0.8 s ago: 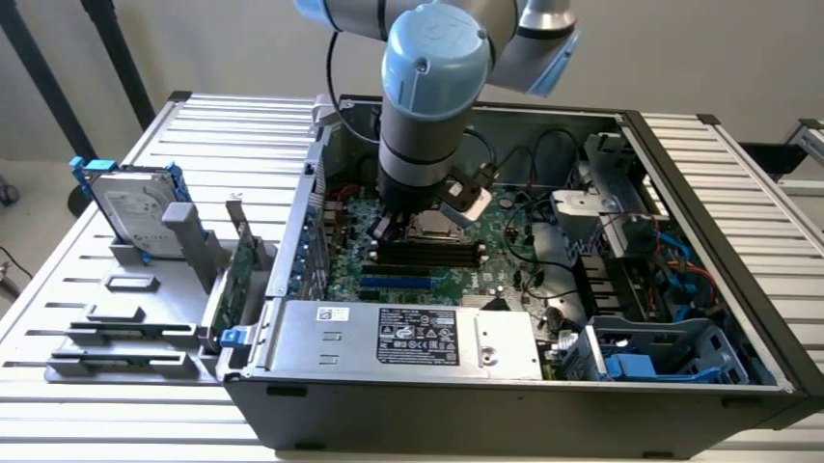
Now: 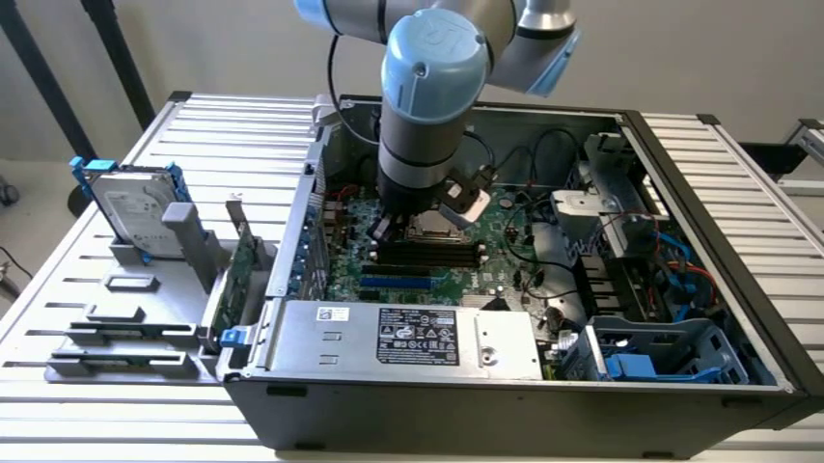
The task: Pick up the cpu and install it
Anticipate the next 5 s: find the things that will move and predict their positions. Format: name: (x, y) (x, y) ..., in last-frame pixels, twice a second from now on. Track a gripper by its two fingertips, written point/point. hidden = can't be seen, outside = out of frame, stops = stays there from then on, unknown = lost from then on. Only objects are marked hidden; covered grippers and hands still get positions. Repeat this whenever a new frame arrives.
gripper: (402, 237)/(402, 237) (401, 238)/(402, 238) (401, 238)/(401, 238) (401, 240)/(401, 240) (401, 232)/(402, 232) (401, 218)/(401, 218) (400, 210)/(401, 210) (399, 205)/(400, 205) stops

